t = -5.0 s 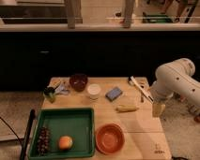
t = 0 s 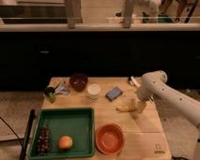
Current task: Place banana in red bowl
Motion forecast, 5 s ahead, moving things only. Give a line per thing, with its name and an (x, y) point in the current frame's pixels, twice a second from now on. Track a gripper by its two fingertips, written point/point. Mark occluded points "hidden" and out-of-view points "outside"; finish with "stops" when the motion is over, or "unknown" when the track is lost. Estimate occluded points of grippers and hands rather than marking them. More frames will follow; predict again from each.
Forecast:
robot's right gripper: (139, 112)/(135, 95) (139, 113)/(136, 96) (140, 113)/(136, 96) (140, 114)/(137, 97) (140, 114)/(137, 97) (141, 115)/(138, 98) (140, 114)/(138, 100) (140, 109)/(139, 104) (140, 108)/(140, 105) (142, 106)/(142, 103) (142, 109)/(139, 99)

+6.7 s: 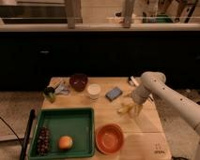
yellow banana: (127, 109) (128, 109) (129, 110) (130, 110) (131, 110) (132, 110) (133, 111) (133, 112) (130, 115) (128, 118) (126, 121)
robot's right gripper: (134, 116)/(124, 99) (130, 114)/(125, 106) (130, 110)/(128, 108) (131, 107)/(130, 105) (134, 103)/(132, 101) (135, 108)/(133, 105) (134, 110)/(132, 108) (132, 113)/(129, 111) (128, 117)/(126, 115) (125, 123)/(122, 121) (123, 126)/(120, 124)

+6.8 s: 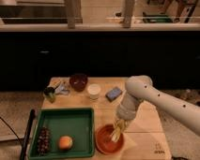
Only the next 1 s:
yellow banana: (117, 133) (117, 133) (112, 134)
robot's right gripper: (119, 132)/(116, 130) (118, 132)/(115, 131) (113, 133)/(110, 131)

